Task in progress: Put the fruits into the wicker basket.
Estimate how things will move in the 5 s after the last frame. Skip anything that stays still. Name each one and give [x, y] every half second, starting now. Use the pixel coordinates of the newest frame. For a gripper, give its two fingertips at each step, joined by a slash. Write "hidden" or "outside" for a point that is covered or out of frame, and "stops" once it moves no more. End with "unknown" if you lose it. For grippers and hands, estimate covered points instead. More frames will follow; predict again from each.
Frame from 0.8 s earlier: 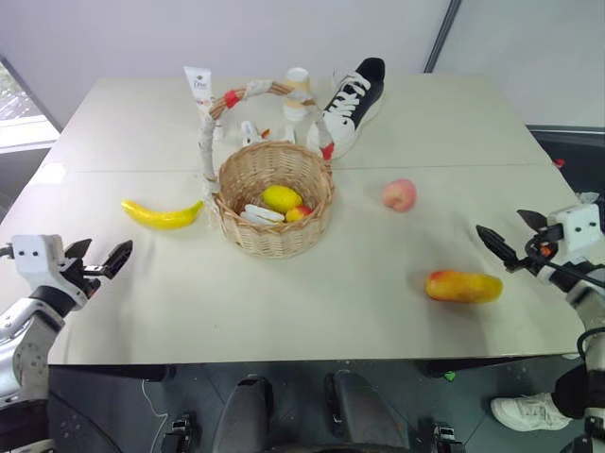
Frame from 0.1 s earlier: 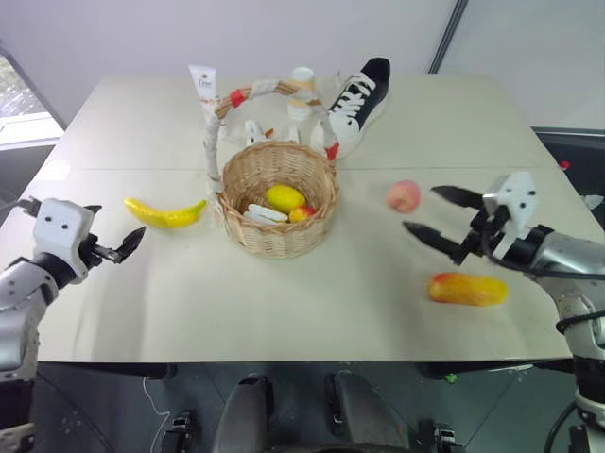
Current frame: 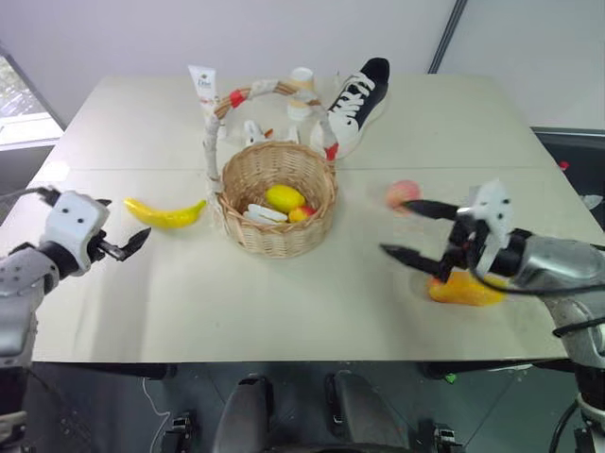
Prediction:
yellow banana: [164, 217] [164, 217] [183, 209] [215, 194] [265, 178] [277, 191] [283, 199] [278, 199] stops
pink peach: [401, 195] [401, 195] [401, 195] [401, 195] [401, 195] [401, 195] [402, 189] [380, 183] [304, 184] [271, 171] [254, 171]
left gripper: [112, 201]/[151, 227] [145, 203]/[171, 232] [178, 200]/[198, 227] [211, 193]/[231, 215] [267, 172]/[286, 199] [288, 177]/[307, 215] [291, 179]/[310, 223] [254, 176]/[276, 214] [219, 171]/[247, 205] [258, 185]/[282, 226] [307, 204]/[323, 252]
right gripper: [400, 204]/[379, 245] [347, 218]/[333, 267] [329, 219]/[316, 270] [333, 211]/[319, 260] [356, 198]/[339, 236] [389, 187]/[366, 208] [412, 177]/[384, 189] [390, 172]/[367, 195] [315, 162]/[290, 195] [372, 194]/[351, 236] [448, 245]/[437, 292]

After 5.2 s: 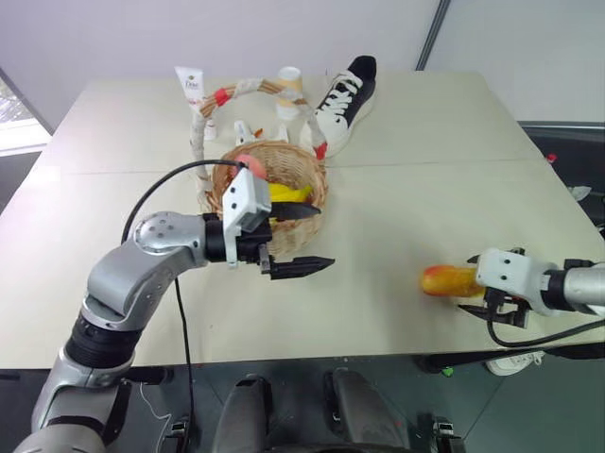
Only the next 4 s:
yellow banana: [276, 199] [276, 199] [276, 199] [274, 201] [298, 198] [356, 191] [415, 183] [441, 182] [440, 183]
pink peach: [248, 174] [248, 174] [248, 174] [248, 174] [273, 170] [337, 161] [401, 153] [429, 152] [426, 153]
yellow-red mango: [459, 282] [437, 258] [280, 175] [261, 186] [282, 182] [348, 171] [413, 159] [442, 157] [440, 159]
wicker basket: [274, 191] [274, 191] [274, 191] [274, 191] [297, 186] [356, 176] [414, 165] [441, 163] [440, 164]
left gripper: [321, 210]/[335, 260] [293, 206]/[312, 251] [200, 196]/[227, 227] [210, 195]/[240, 226] [226, 192]/[254, 222] [243, 190]/[269, 221] [261, 188]/[285, 220] [248, 192]/[273, 222] [196, 206]/[226, 226]
right gripper: [467, 260]/[458, 305] [435, 243]/[423, 267] [286, 160]/[274, 193] [299, 148]/[275, 189] [354, 155]/[329, 185] [413, 153]/[395, 169] [471, 152]/[461, 153] [468, 171]/[455, 175] [413, 210]/[387, 236]

